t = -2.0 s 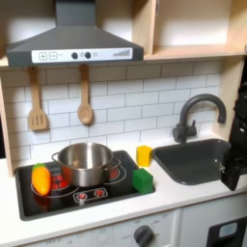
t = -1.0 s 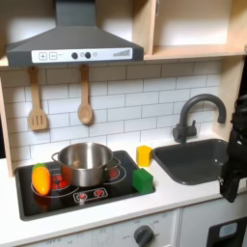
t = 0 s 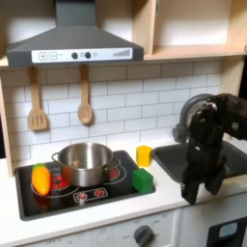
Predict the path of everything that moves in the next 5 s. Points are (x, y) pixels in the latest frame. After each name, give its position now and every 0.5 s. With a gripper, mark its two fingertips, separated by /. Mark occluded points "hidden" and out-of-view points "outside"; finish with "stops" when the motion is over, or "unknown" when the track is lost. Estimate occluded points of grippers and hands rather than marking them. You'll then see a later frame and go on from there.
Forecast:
gripper: (192, 201)/(210, 191) (172, 199)/(189, 189) (160, 199)/(179, 189) (151, 196)/(169, 187) (141, 191)/(159, 183) (139, 186)/(157, 178) (142, 184)/(159, 176) (138, 185)/(154, 176) (134, 188)/(150, 180) (136, 186)/(146, 181) (138, 186)/(147, 181)

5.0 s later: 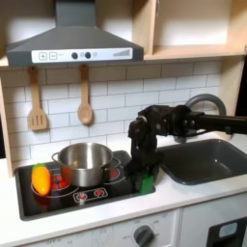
green cube block: (144, 182) (156, 180) (168, 179) (168, 180) stops
gripper: (138, 186)/(147, 181) (150, 185)/(159, 181) (162, 182)/(171, 179) (162, 181)/(171, 178) (160, 183)/(169, 180) (160, 185)/(169, 182) (160, 186)/(170, 182) (155, 186)/(172, 179) (153, 174)/(170, 168) (146, 169)/(162, 162) (140, 164)/(155, 158)

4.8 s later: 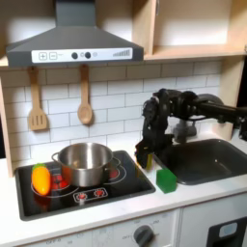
yellow prism block: (144, 156) (145, 156) (146, 155) (146, 155) (145, 155) (144, 155) (146, 156) (147, 154) (150, 149) (152, 144) (160, 149)
gripper: (142, 166)/(158, 160) (139, 161)/(154, 156) (140, 159)/(155, 153) (138, 159)/(153, 153) (136, 160)/(150, 154) (137, 159)/(148, 155) (138, 160)/(149, 155) (139, 158)/(150, 153) (141, 153)/(153, 148) (143, 147)/(155, 142) (152, 150)/(165, 145)

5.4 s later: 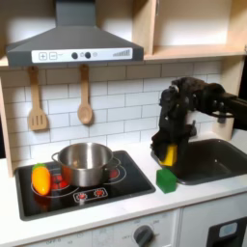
yellow prism block: (168, 155) (172, 160) (169, 162) (166, 164) stops
gripper: (160, 157)/(173, 152) (165, 164)/(178, 159) (162, 165)/(175, 160) (158, 168)/(172, 163) (158, 169)/(171, 163) (160, 167)/(173, 162) (160, 167)/(173, 162) (160, 167)/(173, 162) (159, 169)/(172, 164) (159, 170)/(173, 165) (157, 172)/(174, 166)

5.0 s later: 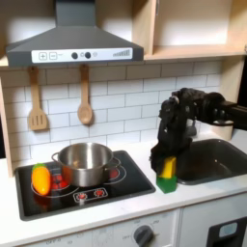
gripper: (157, 172)/(174, 166) (158, 166)/(175, 160) (159, 154)/(177, 148) (159, 144)/(177, 138) (172, 147)/(190, 140) (195, 163)/(214, 156) (208, 176)/(228, 169) (209, 179)/(228, 172) (209, 179)/(228, 171) (209, 179)/(228, 172) (203, 187)/(223, 180)

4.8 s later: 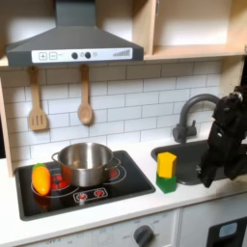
gripper: (206, 183)/(226, 176) (195, 187)/(215, 181) (171, 172)/(190, 166) (154, 162)/(173, 157) (137, 154)/(156, 148) (127, 143)/(143, 138) (126, 121)/(129, 120) (119, 106)/(119, 106) (112, 95)/(112, 95) (107, 90)/(107, 90) (103, 80)/(103, 80)

